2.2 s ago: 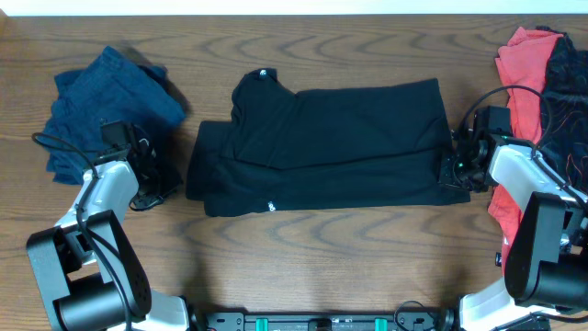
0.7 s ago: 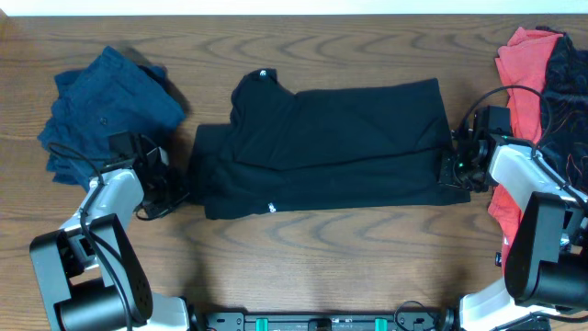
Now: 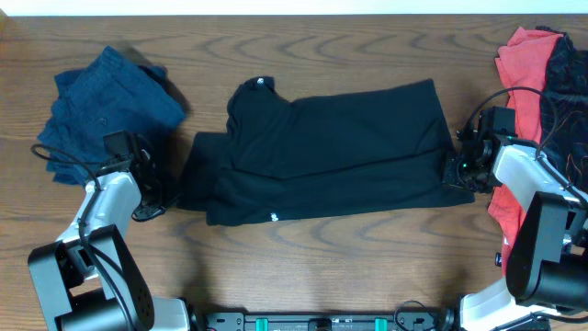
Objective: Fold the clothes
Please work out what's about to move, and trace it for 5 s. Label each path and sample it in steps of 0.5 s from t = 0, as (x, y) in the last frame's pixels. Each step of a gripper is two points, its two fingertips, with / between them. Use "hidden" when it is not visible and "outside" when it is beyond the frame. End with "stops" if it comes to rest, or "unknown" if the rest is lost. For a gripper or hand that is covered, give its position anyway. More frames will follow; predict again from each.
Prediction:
robot's left gripper: (170, 201)/(175, 197) (166, 168)/(187, 156) (201, 95)/(233, 93) (214, 87)/(242, 85) (224, 99)/(245, 98) (232, 95)/(249, 94) (238, 99)/(245, 99) (235, 101)/(236, 101) (232, 95)/(233, 95) (228, 99)/(241, 97) (231, 103)/(243, 101)
robot's right gripper: (448, 182)/(452, 183) (449, 192)/(456, 193) (448, 137)/(475, 141) (445, 140)/(472, 144) (446, 140)/(470, 144) (447, 140)/(470, 144) (447, 141)/(469, 145) (452, 124)/(475, 127) (444, 133)/(465, 138) stops

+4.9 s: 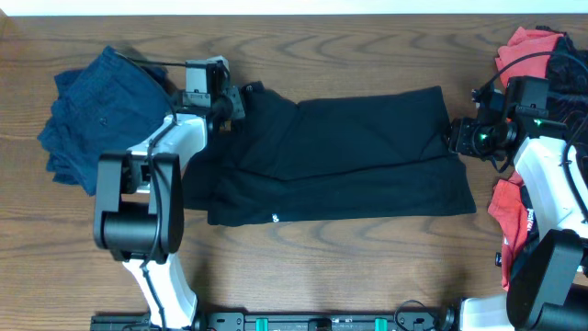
black shirt: (327, 159) (327, 159) (327, 159) (327, 159) (327, 159) (327, 159) (328, 158) (333, 154) (334, 155) (334, 171) (334, 175)
robot's left gripper: (230, 102)/(243, 99) (231, 98)/(243, 96) (244, 99)/(244, 99) (231, 95)/(232, 95) (232, 105)/(233, 104) (232, 108)/(233, 108) (232, 110)/(233, 110) (205, 99)/(205, 99) (204, 96)/(205, 96) (208, 145)/(209, 144) (211, 173)/(212, 173)
robot's right gripper: (444, 136)/(464, 141) (444, 137)/(464, 141) (446, 132)/(467, 137) (451, 96)/(476, 98) (436, 90)/(460, 90) (427, 92)/(441, 91) (445, 92)/(445, 92) (460, 91)/(460, 91) (471, 88)/(471, 88) (489, 124)/(489, 124) (489, 141)/(489, 141)

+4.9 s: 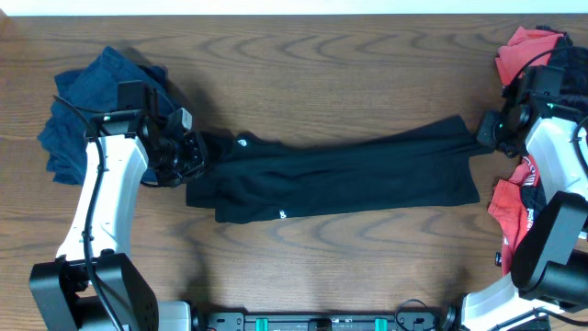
robot's left gripper: (211, 170)/(212, 169) (212, 179)/(213, 178) (205, 194)/(220, 186) (205, 175)/(223, 167) (227, 145)/(250, 142) (238, 157)/(252, 154) (243, 169)/(244, 169) (223, 177)/(224, 177) (204, 191)/(224, 186) (207, 169)/(225, 164) (225, 181)/(242, 176)
robot's right gripper: (491, 137)/(491, 137) (486, 152)/(486, 152) (473, 155)/(497, 163) (469, 154)/(494, 163) (447, 160)/(468, 168) (436, 161)/(458, 168) (439, 161)/(461, 168) (440, 162)/(463, 169) (443, 167)/(467, 174) (442, 169)/(474, 173) (457, 164)/(487, 164)

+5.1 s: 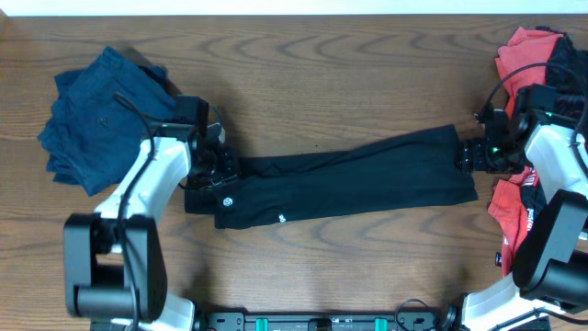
black shirt: (334, 180) (333, 178) (328, 176) (322, 173) (337, 168) (348, 165) (337, 166) (323, 166) stops
robot's left gripper: (227, 183)/(243, 178) (226, 178)/(242, 173) (223, 160)/(239, 156) (216, 159)/(233, 154) (212, 163)/(241, 155) (203, 159)/(241, 150) (203, 166)/(241, 155) (203, 171)/(241, 159) stops
robot's right gripper: (458, 163)/(489, 164) (449, 167)/(477, 165) (443, 172)/(470, 170) (437, 173)/(444, 173) (448, 170)/(448, 170) (480, 141)/(480, 141) (416, 140)/(416, 140) (389, 141)/(389, 141) (366, 149)/(378, 147) (364, 148)/(385, 144) (352, 142)/(377, 137)

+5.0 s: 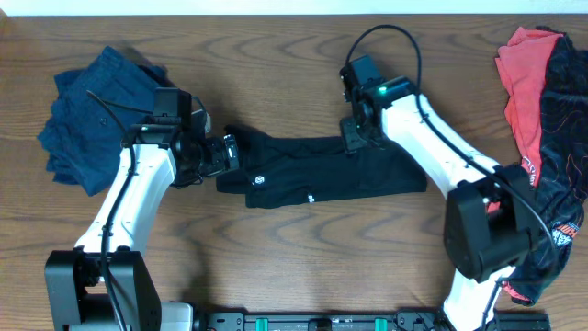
robot's left gripper: (203, 173)/(241, 161) (203, 173)/(241, 162) (203, 173)/(241, 161) (203, 173)/(241, 161) (203, 174)/(241, 162) (203, 175)/(241, 163) (203, 176)/(241, 164) (203, 176)/(241, 164) (203, 178)/(241, 166) (212, 167)/(248, 158) (226, 172)/(258, 164)
robot's right gripper: (351, 143)/(375, 137) (364, 151)/(364, 151) (379, 170)/(379, 170) (352, 169)/(352, 168) (351, 173)/(362, 169) (385, 135)/(395, 134) (368, 155)/(378, 154) (358, 138)/(371, 136) (372, 128)/(391, 128) (399, 131)/(422, 133) (397, 141)/(420, 142)

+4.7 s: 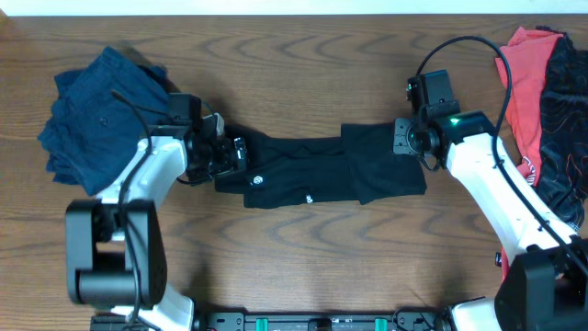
black shirt: (322, 167) (331, 166) (324, 167) (317, 168) (314, 168) (302, 159) (290, 164) (285, 170) stops
robot's left gripper: (217, 173)/(252, 163) (244, 176)/(269, 171) (250, 190)/(250, 190) (225, 170)/(226, 169) (223, 167)/(224, 166) (226, 134)/(226, 134) (279, 132)/(280, 132) (308, 167)/(309, 167) (299, 176)/(300, 176) (295, 185)/(296, 185) (277, 175)/(279, 175)
robot's right gripper: (398, 137)/(421, 139) (397, 141)/(420, 142) (402, 145)/(426, 146) (411, 149)/(433, 150) (394, 164)/(414, 165) (369, 170)/(388, 169) (321, 180)/(338, 179) (307, 187)/(325, 186) (343, 182)/(361, 184) (366, 162)/(388, 165) (370, 162)/(393, 165)

